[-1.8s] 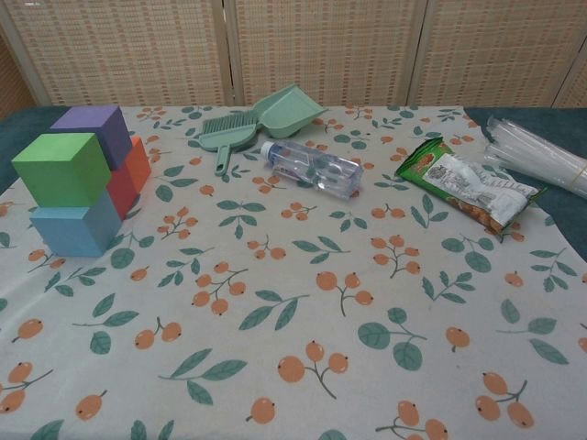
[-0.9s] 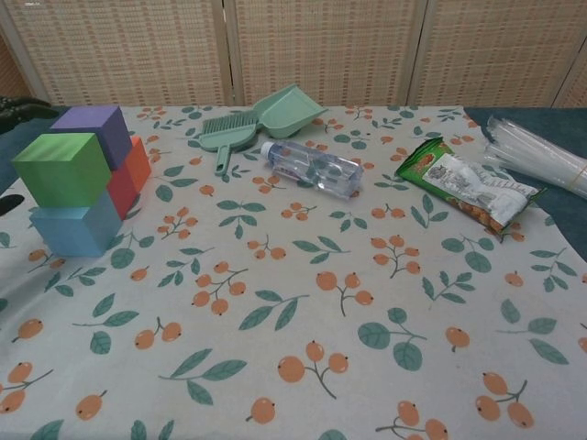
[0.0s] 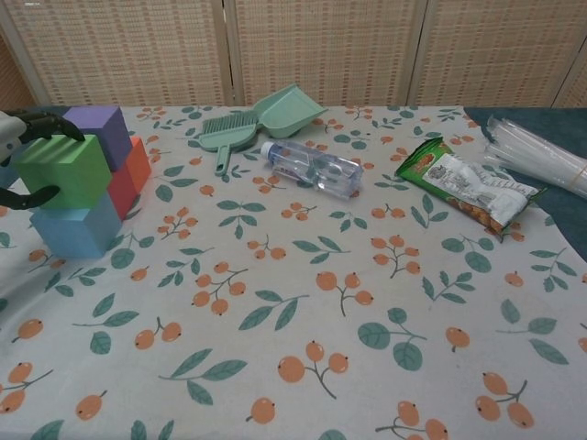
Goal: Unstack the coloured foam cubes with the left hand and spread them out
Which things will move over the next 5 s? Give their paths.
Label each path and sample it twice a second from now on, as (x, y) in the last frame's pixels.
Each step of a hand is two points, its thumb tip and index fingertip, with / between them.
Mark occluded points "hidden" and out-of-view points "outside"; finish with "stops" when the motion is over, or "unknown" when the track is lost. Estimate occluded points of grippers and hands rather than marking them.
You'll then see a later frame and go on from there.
green foam cube: (65, 171) (60, 165) (50, 165) (11, 171) (4, 222) (2, 242) stops
purple foam cube: (92, 137) (89, 137) (89, 137) (89, 137) (89, 137) (89, 137) (89, 137) (87, 135) (55, 133) (15, 148) (20, 178)
five-fingered robot hand: (59, 189)/(83, 139) (45, 170)/(66, 135) (33, 166)/(53, 132) outside outside (2, 168)/(17, 86) (49, 160)/(68, 86) (85, 152)/(100, 92) (54, 148)/(64, 98) (1, 160)/(11, 105) (1, 186)/(16, 120)

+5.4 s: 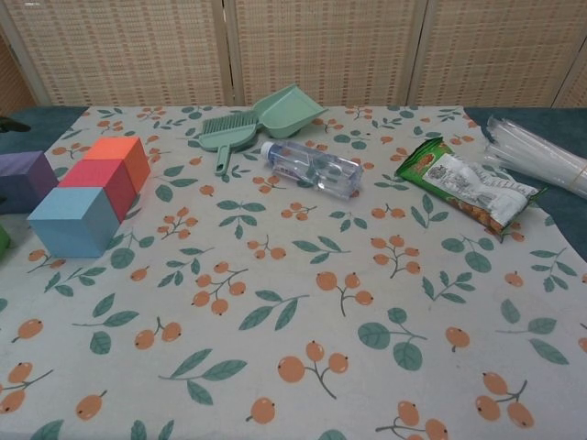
light blue foam cube: (75, 221) (87, 216) (111, 217) (124, 220) stops
red foam cube: (97, 190) (97, 190) (97, 189) (95, 189) (94, 190) (96, 189) (93, 187) (76, 189) (43, 195) stops
five-fingered robot hand: (6, 198)/(29, 128) (51, 203)/(78, 139) (118, 221)/(158, 135) (143, 203)/(182, 115) (144, 183)/(172, 113) (152, 195)/(178, 136) (132, 196)/(154, 138) (93, 203)/(108, 138) (27, 201)/(36, 138) outside outside

